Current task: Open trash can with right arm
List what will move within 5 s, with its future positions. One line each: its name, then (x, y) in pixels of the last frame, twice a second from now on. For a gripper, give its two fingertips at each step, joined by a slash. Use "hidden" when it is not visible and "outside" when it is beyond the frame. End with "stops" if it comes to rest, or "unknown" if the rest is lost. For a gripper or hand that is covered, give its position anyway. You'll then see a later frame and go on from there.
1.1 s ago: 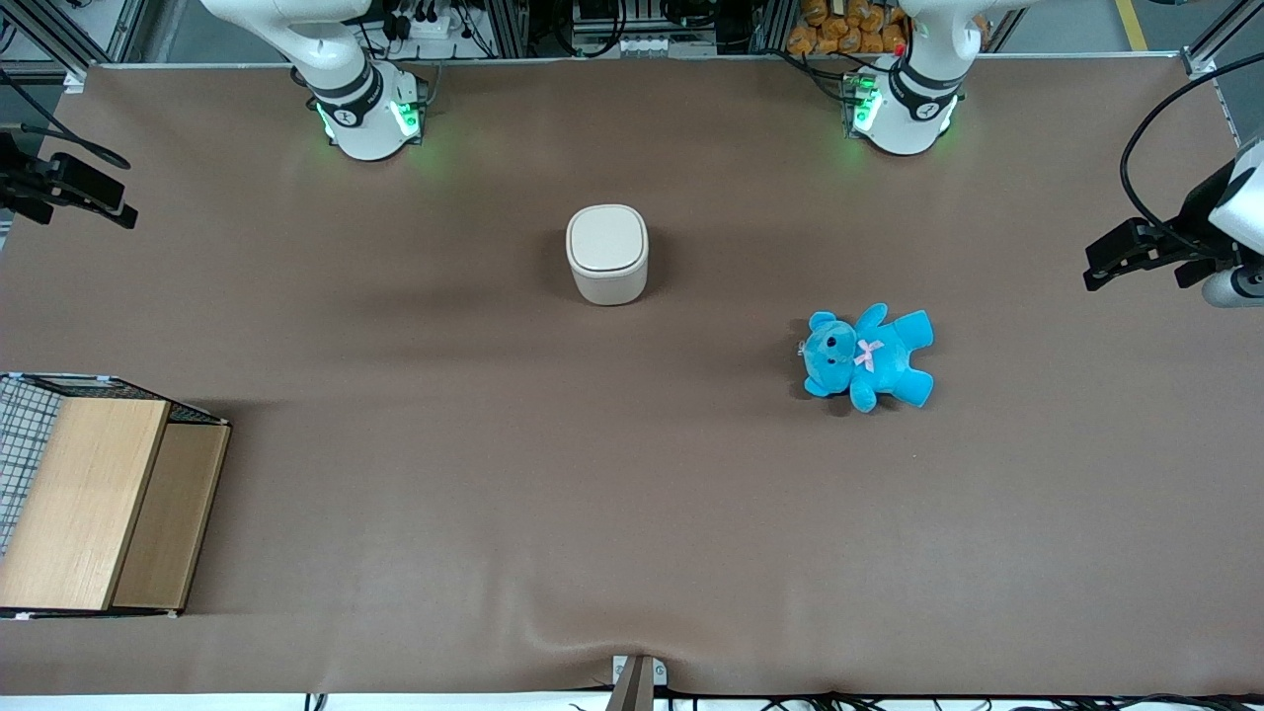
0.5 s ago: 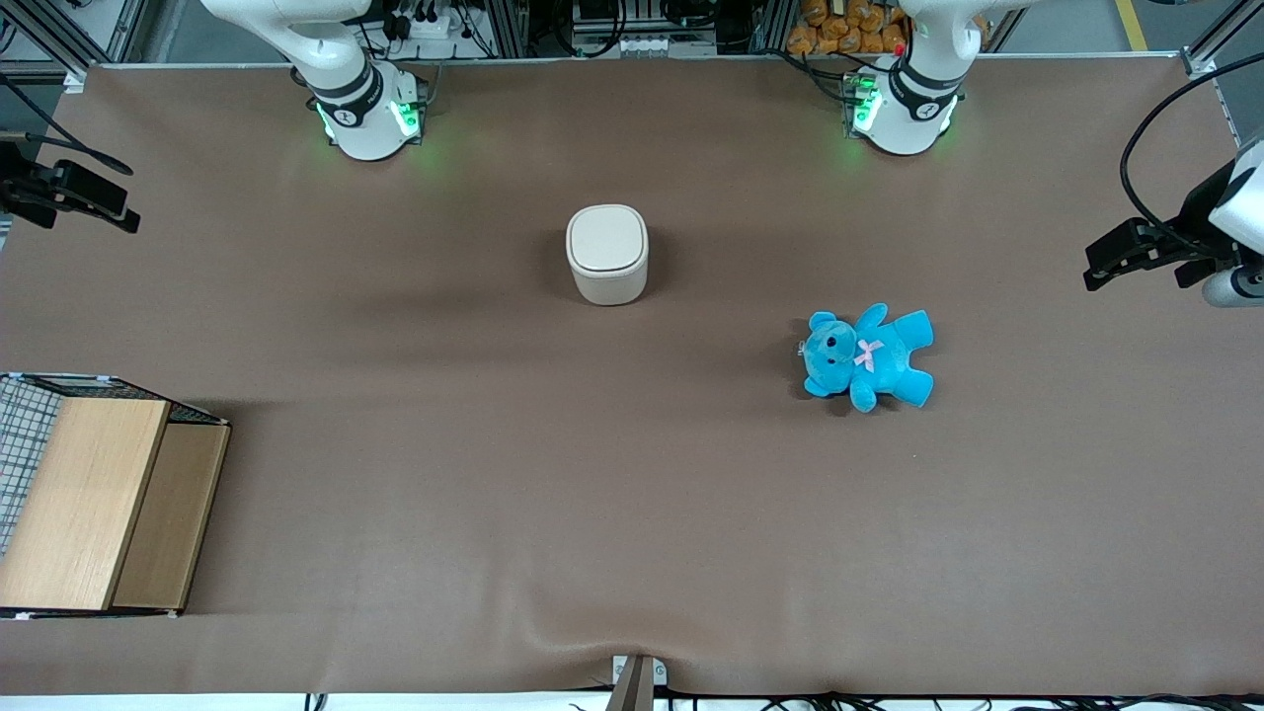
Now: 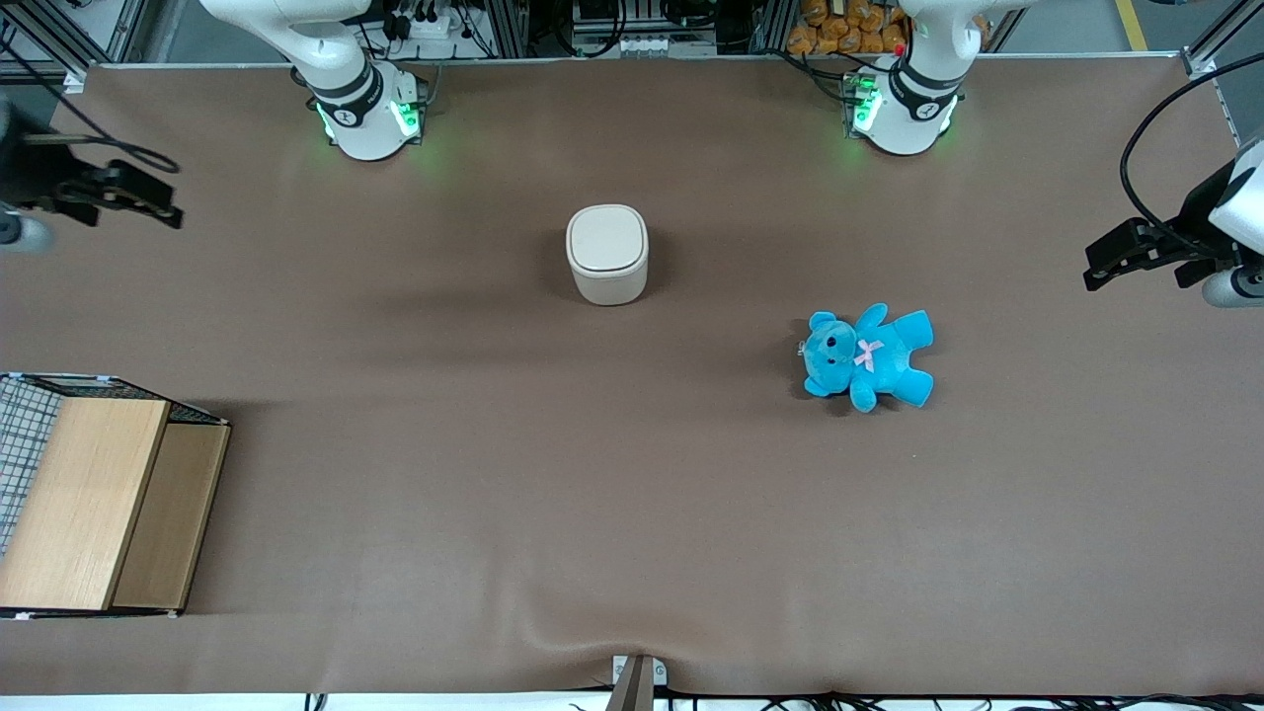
gripper: (103, 219)/(180, 221) (231, 213)/(304, 215) (377, 218)/(407, 221) (497, 226)/(498, 226) (556, 233)/(557, 233) (571, 247)/(571, 247) (580, 241)/(580, 241) (584, 240)/(585, 240) (585, 242)/(585, 242) (586, 237)/(586, 237) (595, 215)/(607, 218)

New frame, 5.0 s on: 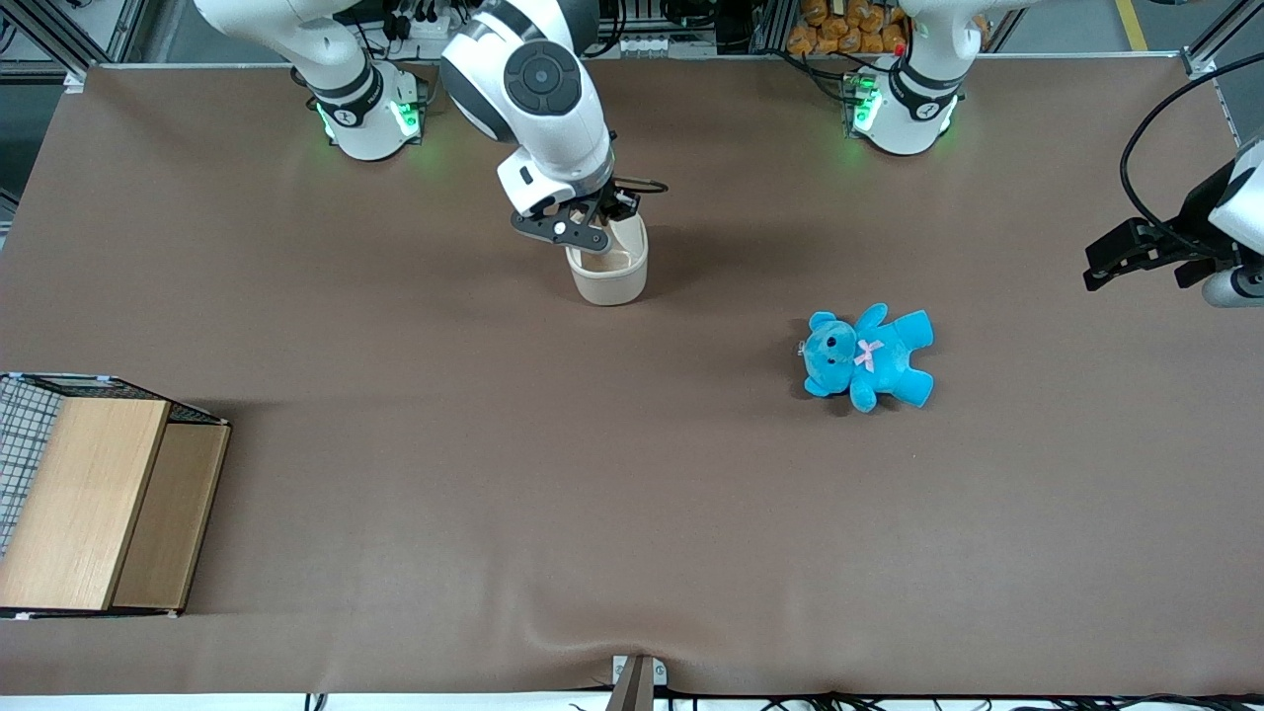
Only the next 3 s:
gripper: (596, 217)/(604, 219) (545, 211)/(597, 229) (445, 246)/(507, 269) (304, 279)/(373, 289) (145, 284)/(218, 285) (54, 229)/(132, 228) (52, 210)/(130, 215)

